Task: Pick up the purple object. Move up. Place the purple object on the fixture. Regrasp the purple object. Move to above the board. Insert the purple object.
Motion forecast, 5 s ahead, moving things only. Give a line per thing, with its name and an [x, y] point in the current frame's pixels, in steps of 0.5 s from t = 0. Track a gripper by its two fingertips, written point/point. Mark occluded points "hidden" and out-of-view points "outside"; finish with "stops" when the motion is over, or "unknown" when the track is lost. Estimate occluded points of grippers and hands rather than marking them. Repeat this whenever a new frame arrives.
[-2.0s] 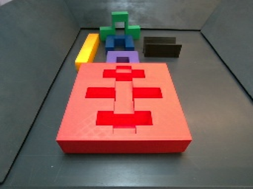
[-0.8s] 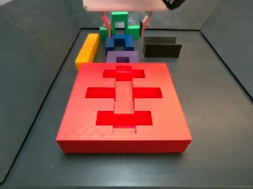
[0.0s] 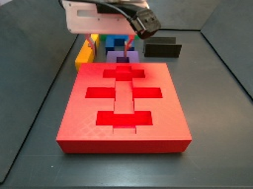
purple U-shaped block: [123, 61] [123, 61] [122, 61] [117, 60] [117, 59] [117, 59] [117, 58] [117, 48] [120, 37] [131, 24] [140, 19]
gripper: [124, 56]/[96, 55] [119, 66]/[92, 66] [118, 70]/[91, 69] [111, 69]/[99, 69] [111, 68]/[99, 67] [111, 68]/[99, 67] [111, 66]/[99, 66] [110, 52]/[97, 52] [113, 42]/[98, 42] [121, 30]/[105, 30] [141, 6]/[126, 7]

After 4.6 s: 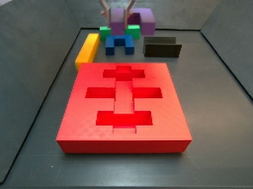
purple U-shaped block: [133, 21] [142, 19] [151, 17] [160, 14] [160, 24] [161, 34] [162, 34] [164, 34] [165, 34] [165, 32] [166, 30]
gripper: [126, 25]/[110, 25] [145, 1]/[129, 2] outside [152, 12]/[139, 13] [154, 19]/[141, 19] [155, 33]/[143, 34] [156, 37]/[144, 38] [158, 39]/[146, 41] [159, 34]/[147, 35] [160, 29]/[147, 31] [160, 29]/[147, 31]

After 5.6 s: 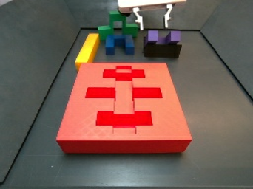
gripper: [165, 28]/[143, 31] [168, 29]/[141, 31] [168, 29]/[141, 32] [168, 25]/[140, 24] [166, 24]/[139, 21] [166, 23]/[139, 20] [164, 20]/[137, 18] [164, 18]/[137, 17] [163, 21]/[136, 20] [163, 31]/[137, 31] [163, 37]/[138, 36]

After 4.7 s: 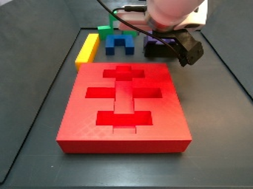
purple U-shaped block: [162, 38] [162, 38] [162, 38] [162, 38] [164, 38] [167, 21] [171, 4] hidden [163, 0] [147, 3] [143, 6]
gripper: [164, 33]/[138, 33] [163, 39]/[138, 39] [157, 39]/[145, 39] [157, 38]/[146, 38] [158, 39]/[147, 39] [161, 31]/[149, 30] outside outside outside outside outside

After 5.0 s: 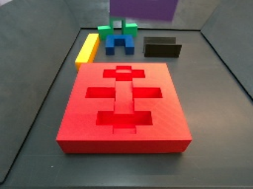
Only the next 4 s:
purple U-shaped block: [143, 6] [146, 51] [146, 81] [140, 91] [132, 95] [127, 98] [127, 102] [127, 108] [125, 113]
gripper: outside [137, 23]/[108, 21] [136, 71]/[108, 69] [130, 77]/[104, 76] [122, 82]/[96, 80] [117, 85]/[92, 83] [117, 88]/[93, 87] [117, 99]/[94, 98] [115, 106]/[93, 106]

